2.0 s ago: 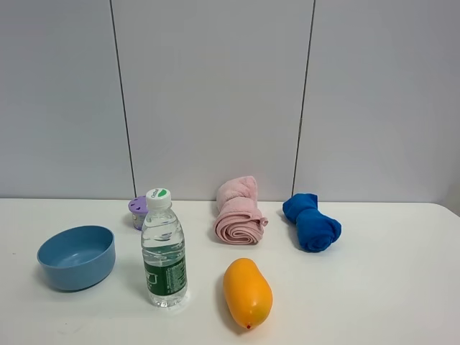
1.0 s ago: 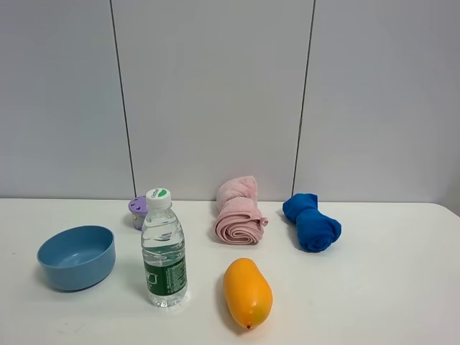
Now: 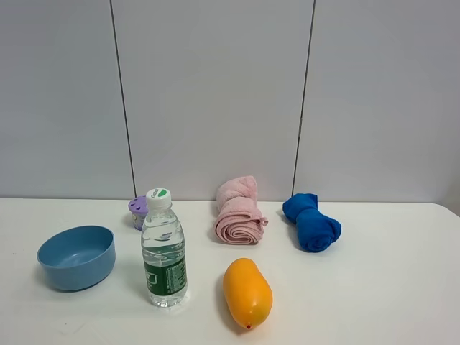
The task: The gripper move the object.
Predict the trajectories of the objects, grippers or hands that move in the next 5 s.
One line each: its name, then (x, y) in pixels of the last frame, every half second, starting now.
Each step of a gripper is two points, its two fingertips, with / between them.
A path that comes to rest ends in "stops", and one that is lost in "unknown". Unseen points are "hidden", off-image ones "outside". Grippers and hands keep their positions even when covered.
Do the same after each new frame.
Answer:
blue bowl: (76, 258) (76, 258) (76, 258) (76, 258) (76, 258) (76, 258) (76, 258) (83, 233) (95, 191) (107, 149) (169, 116)
black robot gripper: outside outside outside (31, 153)/(0, 142) (57, 210)/(0, 202) (64, 244)/(3, 237) (69, 258)/(10, 252) (74, 234)/(26, 230) (80, 186)/(49, 184) (86, 138)/(72, 138) (144, 99)/(137, 101)

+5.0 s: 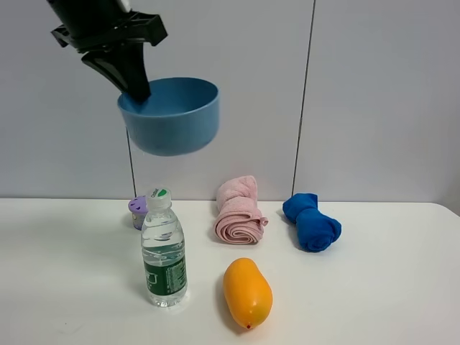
blue bowl: (169, 116) (277, 177) (316, 208) (320, 233) (325, 258) (330, 283) stops
black robot gripper: (144, 99)/(137, 101) (247, 156)/(240, 158) (287, 187)/(282, 189) (296, 210)/(290, 211) (304, 233)/(298, 233) (312, 256)/(306, 256) (329, 264)/(300, 246) (341, 219)/(304, 196) (254, 120)/(209, 102) (100, 57)/(65, 44) outside

